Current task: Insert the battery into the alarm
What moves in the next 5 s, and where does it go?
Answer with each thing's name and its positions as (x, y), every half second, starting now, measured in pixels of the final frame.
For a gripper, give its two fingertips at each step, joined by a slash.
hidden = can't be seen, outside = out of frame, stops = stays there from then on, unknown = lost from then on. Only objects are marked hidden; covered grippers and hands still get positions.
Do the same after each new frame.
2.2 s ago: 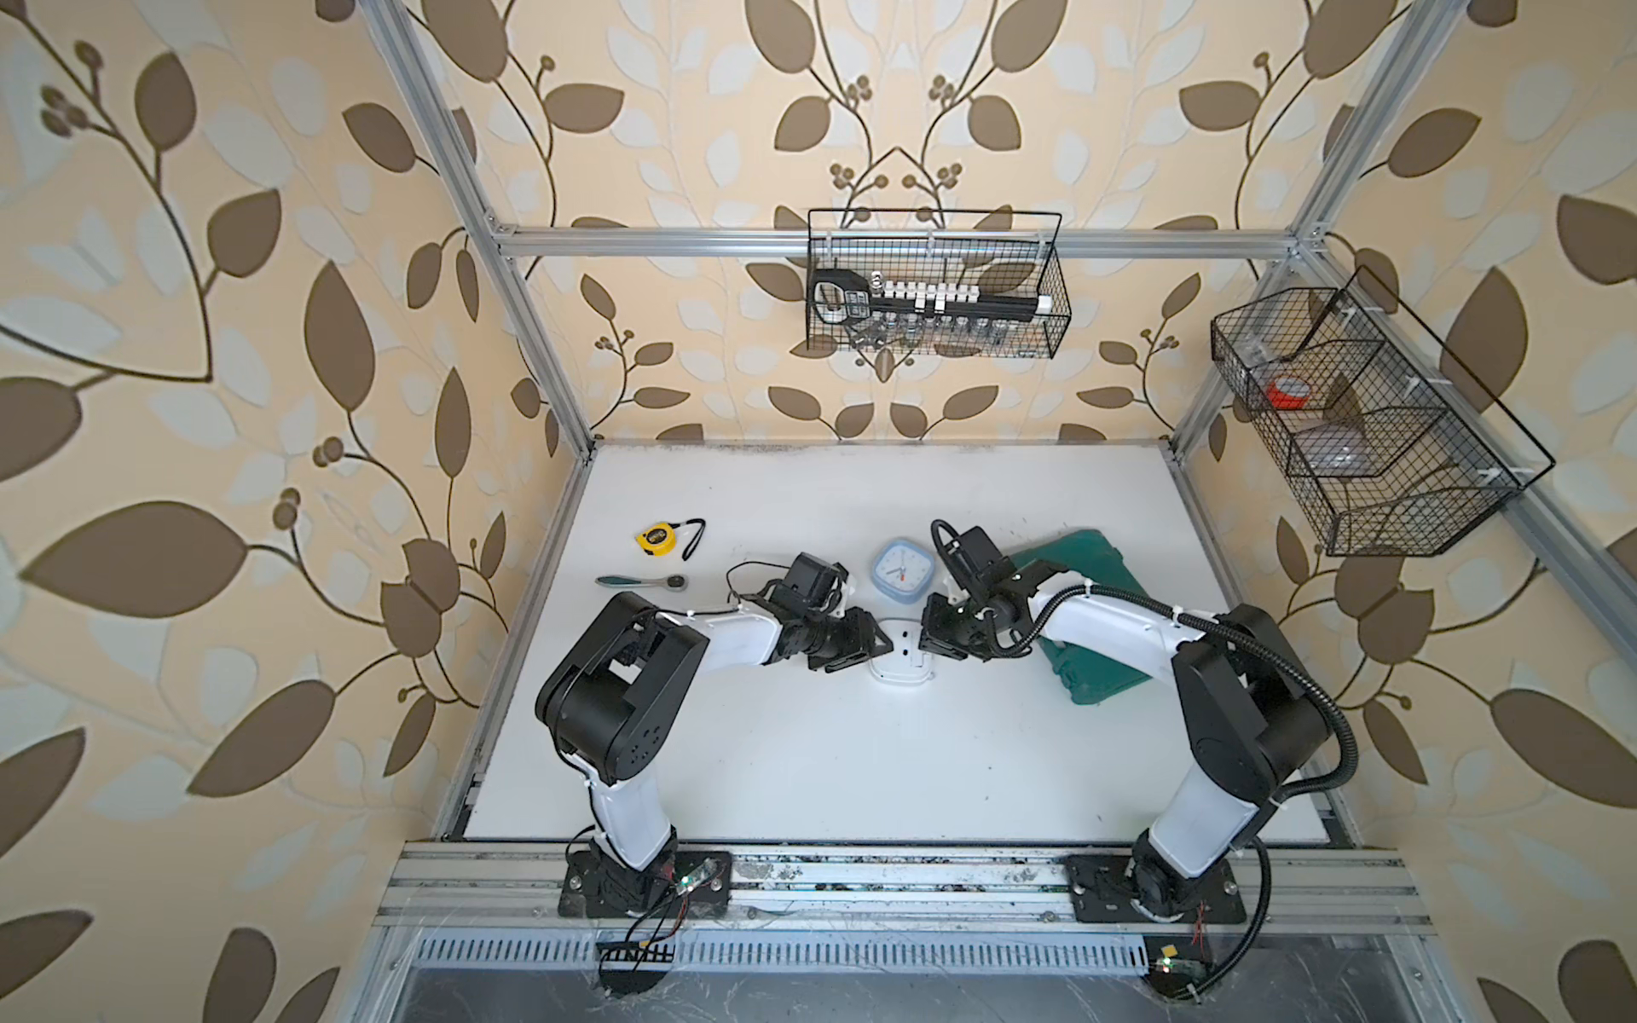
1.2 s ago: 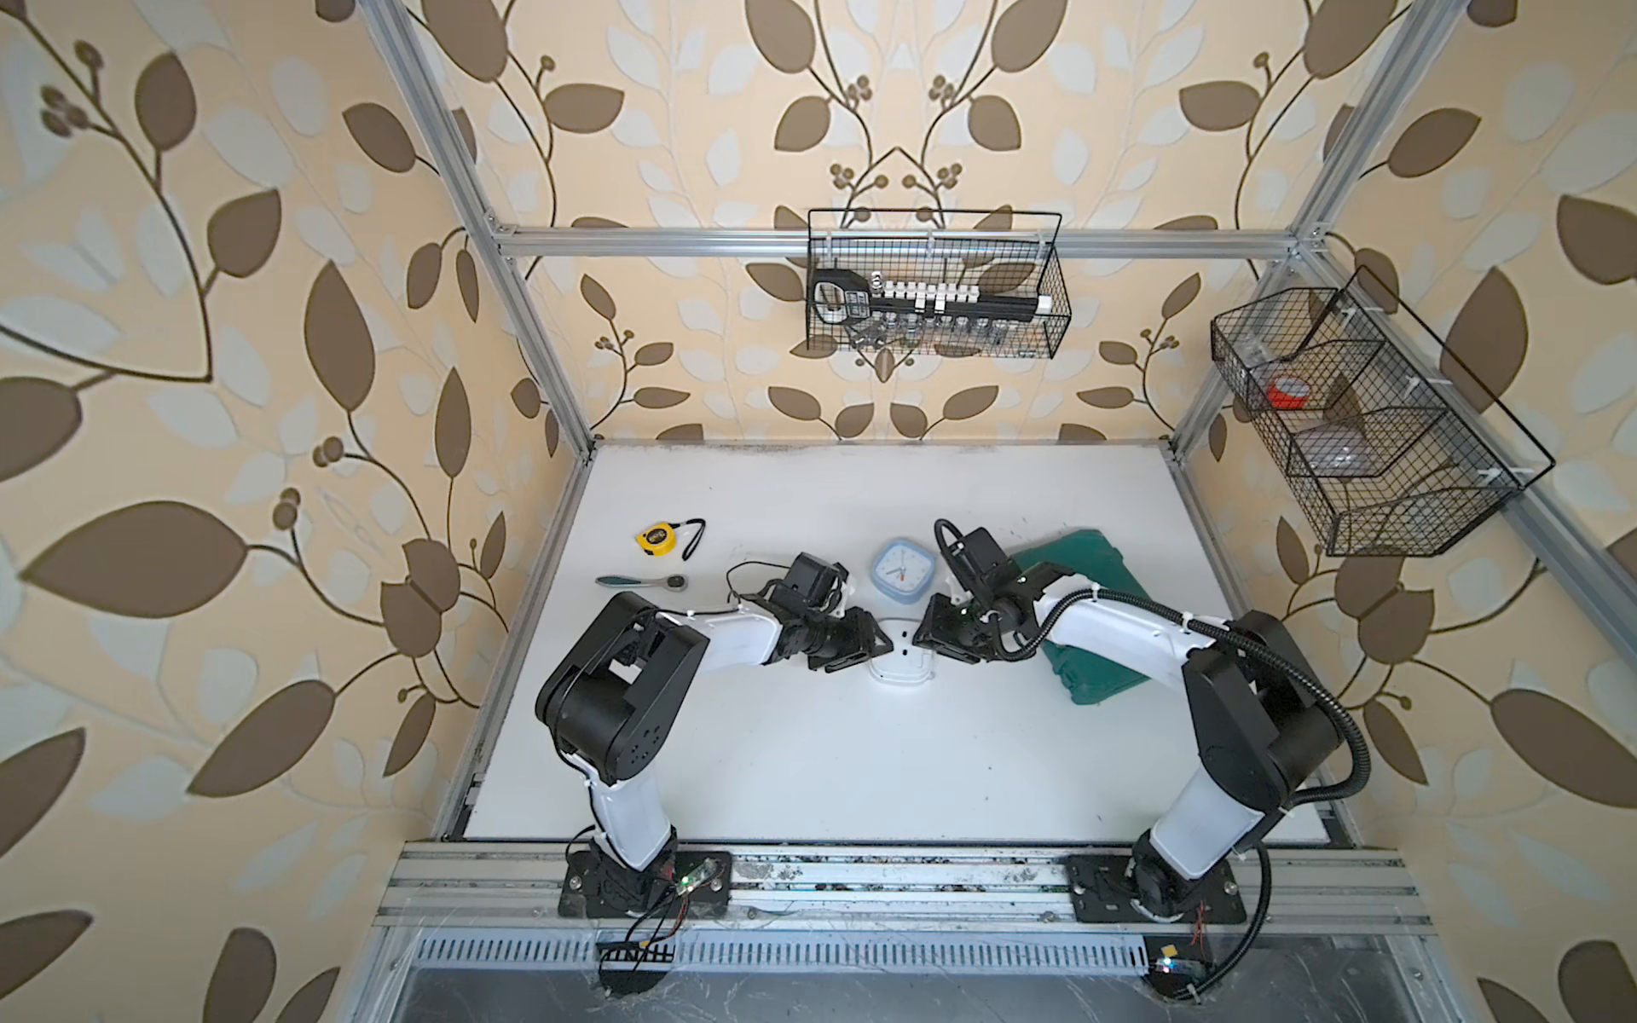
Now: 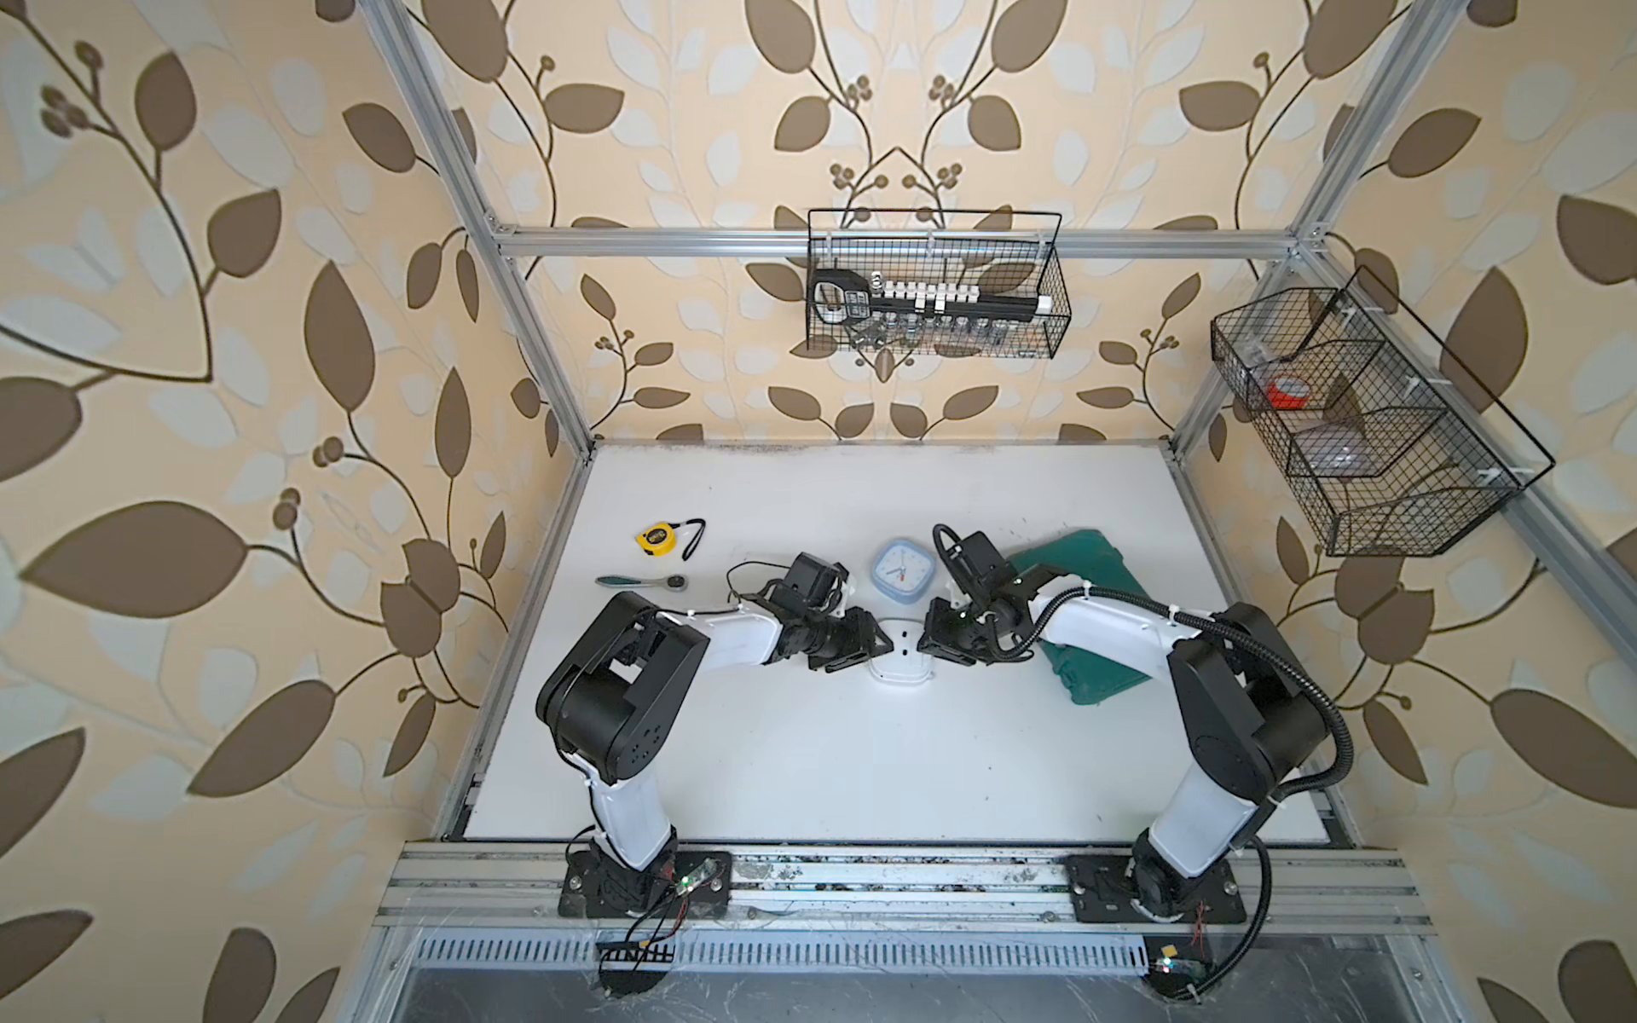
robot's left gripper: (868, 657)/(891, 649) (868, 657)/(892, 649) (857, 659)/(891, 648) (800, 644)/(843, 618) (794, 643)/(837, 614) (794, 643)/(836, 614) (794, 643)/(837, 613) (800, 644)/(840, 614) (836, 631)/(870, 605) (852, 625)/(870, 619) (864, 631)/(877, 626)
robot's right gripper: (920, 647)/(934, 653) (919, 646)/(933, 652) (920, 631)/(966, 642) (900, 636)/(963, 636) (877, 646)/(941, 647) (872, 651)/(933, 653) (875, 653)/(930, 654) (879, 646)/(933, 642) (872, 640)/(921, 628) stops

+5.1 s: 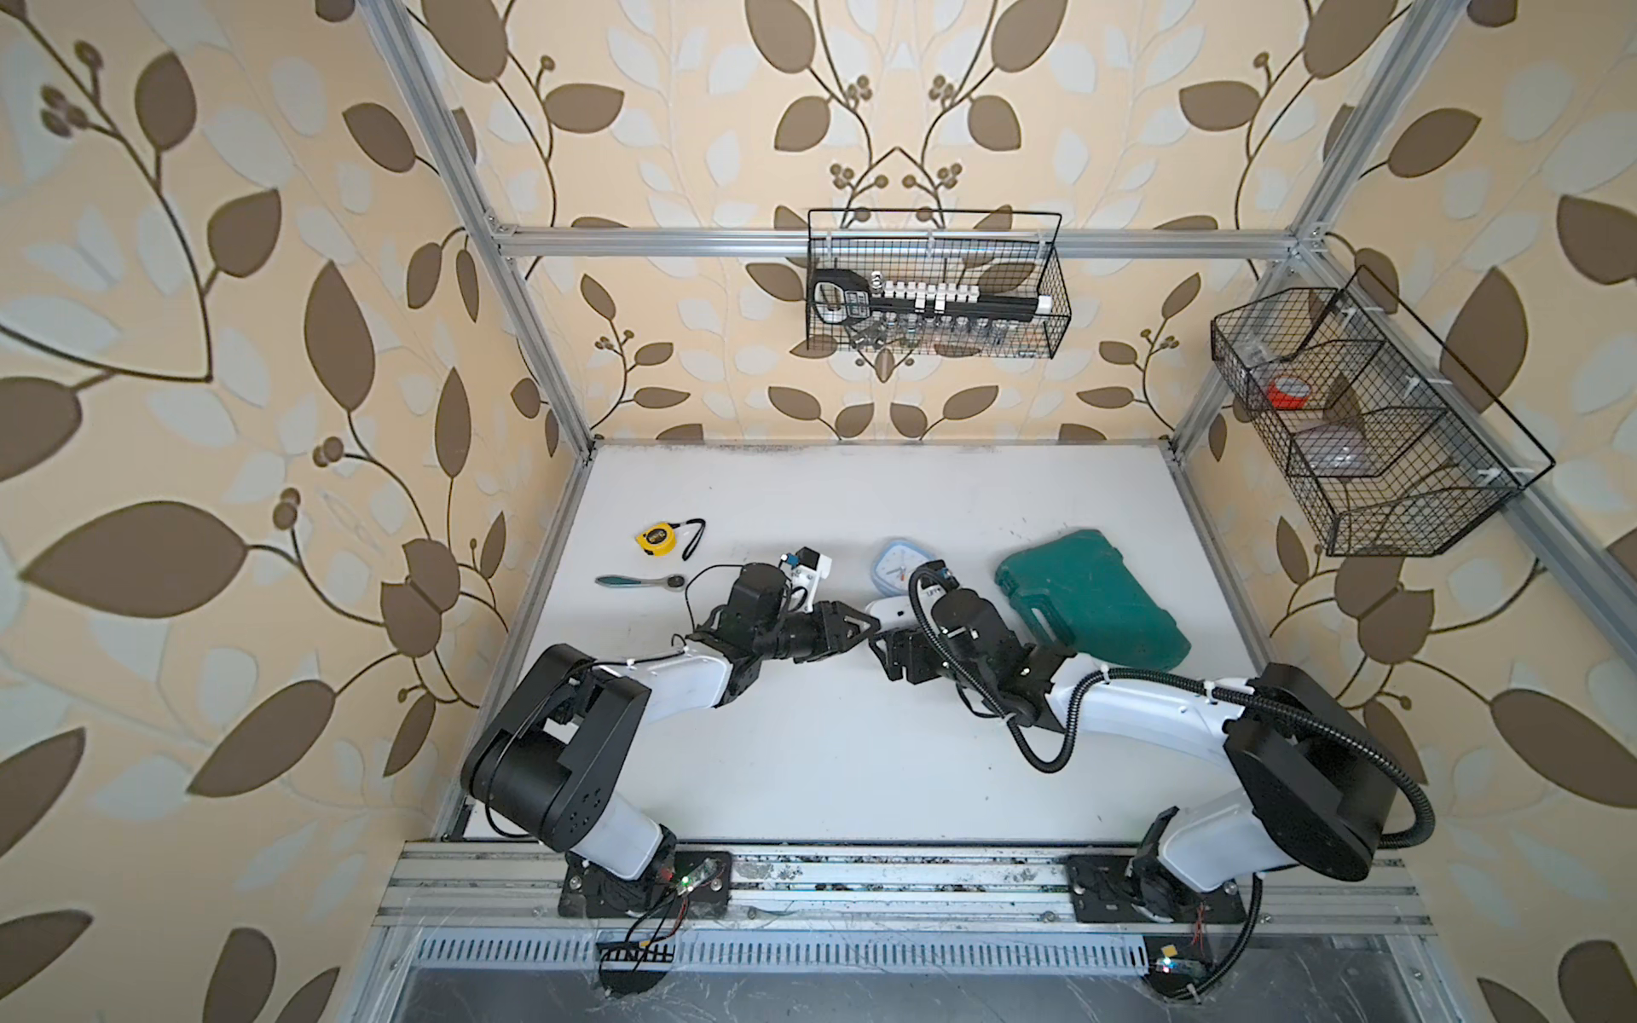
robot's left gripper: (864, 630)/(877, 625) (864, 630)/(877, 624) (864, 632)/(877, 625) (863, 635)/(881, 625) (870, 632)/(882, 624) (865, 624)/(879, 618) (859, 592)/(879, 602) (869, 609)/(886, 631) (901, 623)/(910, 648) stops
robot's right gripper: (873, 640)/(921, 628) (873, 638)/(922, 626) (873, 640)/(922, 628) (874, 643)/(919, 632) (873, 643)/(917, 632) (877, 627)/(928, 616) (903, 601)/(950, 604) (940, 578)/(968, 606) (929, 605)/(947, 641) (927, 613)/(939, 643) (931, 618)/(939, 640)

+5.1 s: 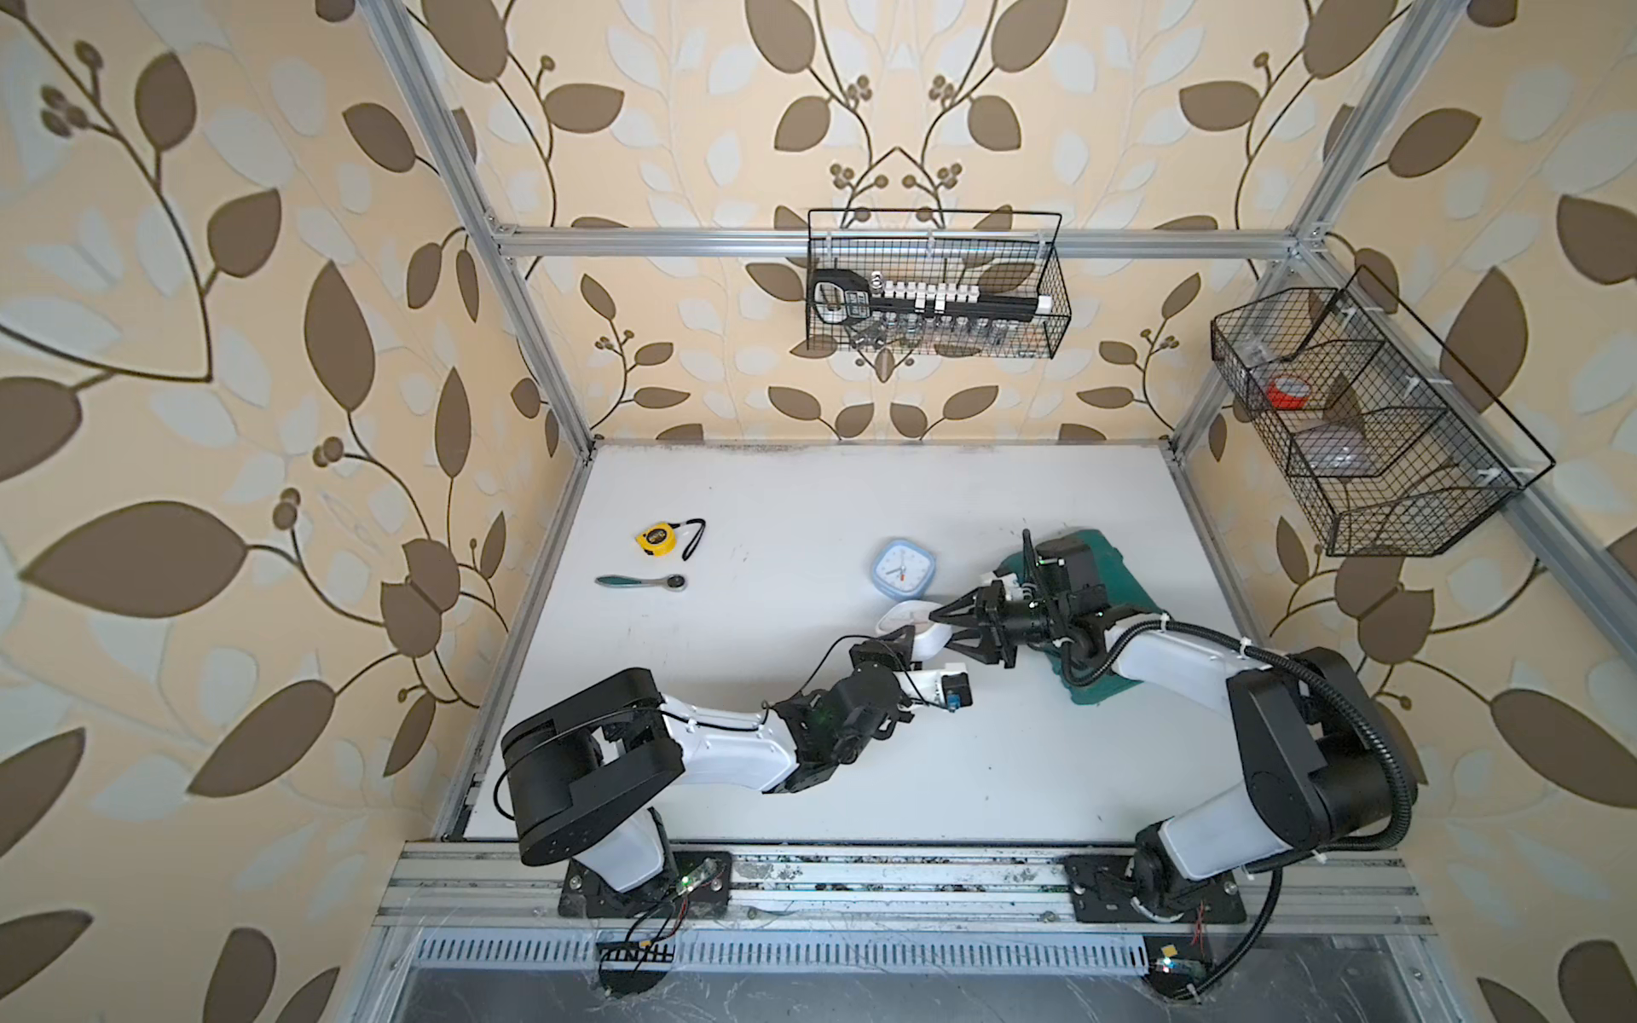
robot's left gripper: (910, 629)/(915, 652) (907, 625)/(918, 663) (901, 605)/(936, 668) (840, 585)/(894, 630) (822, 588)/(878, 624) (820, 588)/(876, 623) (804, 586)/(861, 614) (731, 561)/(795, 570) (665, 568)/(730, 568) (653, 585)/(717, 582) (654, 610)/(715, 605)
robot's right gripper: (931, 619)/(939, 640) (933, 617)/(940, 636) (955, 615)/(963, 632) (950, 621)/(960, 634) (917, 640)/(926, 652) (915, 635)/(936, 662) (927, 623)/(964, 648) (988, 559)/(1042, 570) (1069, 557)/(1138, 571) (1081, 580)/(1148, 592) (1073, 578)/(1139, 587)

